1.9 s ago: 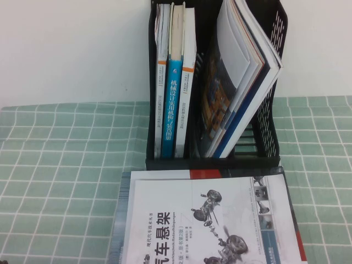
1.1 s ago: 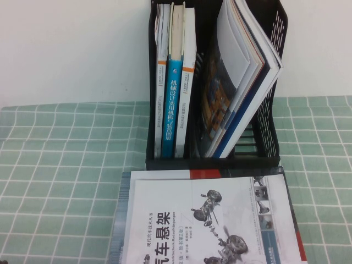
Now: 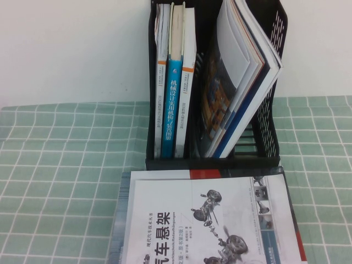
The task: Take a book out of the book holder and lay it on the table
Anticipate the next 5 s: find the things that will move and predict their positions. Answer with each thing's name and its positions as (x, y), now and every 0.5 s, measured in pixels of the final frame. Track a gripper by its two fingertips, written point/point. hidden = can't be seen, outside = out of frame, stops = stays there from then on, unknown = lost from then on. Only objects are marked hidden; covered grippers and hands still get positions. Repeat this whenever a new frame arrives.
bundle of white, red and blue books: (237, 80) (237, 80) (237, 80) (237, 80) (237, 80) (237, 80) (237, 80) (237, 80) (237, 80) (233, 79) (228, 78)
robot's left gripper: outside outside outside (77, 37)/(77, 37) (232, 51)/(233, 51) (306, 78)/(306, 78) (276, 67)/(276, 67) (246, 69)/(246, 69) (277, 76)/(277, 76) (262, 80)/(263, 80) (249, 74)/(249, 74)
robot's right gripper: outside outside outside outside outside outside (339, 115)/outside (298, 123)/(315, 110) (276, 105)/(294, 95) (273, 94)/(291, 83) (262, 106)/(278, 95)

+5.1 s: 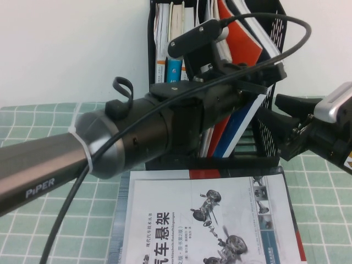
white magazine with a man in a blue suit: (250, 81) (253, 80) (254, 81) (252, 81) (250, 81) (251, 81) (259, 76) (282, 64) (305, 52) (231, 114) (204, 177)
bundle of white, red and blue books: (227, 78) (237, 78) (238, 79) (230, 79) (221, 77) (228, 78) (234, 80) stops
robot's left gripper: (256, 75)/(256, 75) (280, 83)/(280, 83) (330, 112)/(330, 112) (309, 101)/(309, 101) (264, 45)/(264, 45) (264, 45)/(264, 45) (284, 33)/(284, 33) outside outside outside outside
robot's right gripper: (259, 111)/(275, 100) (259, 109)/(276, 98) (251, 110)/(268, 100) (251, 107)/(268, 97) (252, 105)/(270, 96) (241, 98)/(253, 91) (245, 94)/(246, 93) outside (326, 13)/(328, 9) (234, 118)/(234, 115) (166, 205)/(165, 203)

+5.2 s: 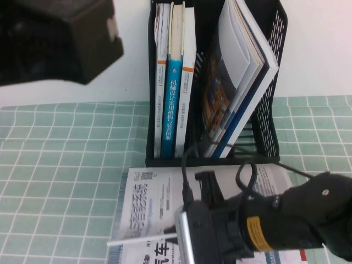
white magazine with a man in a blue suit: (206, 202) (209, 212) (212, 219) stops
robot's left gripper: outside outside outside outside (195, 86)/(195, 86) (260, 210)/(260, 210) (242, 214)/(242, 214) (182, 84)/(182, 84) outside outside outside
robot's right gripper: (169, 237)/(168, 235) outside (191, 115)/(191, 114) outside outside outside stops

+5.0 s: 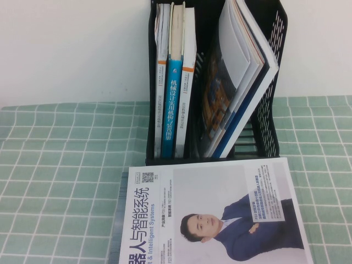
robot's left gripper: outside outside outside outside (3, 259)/(3, 259) outside stops

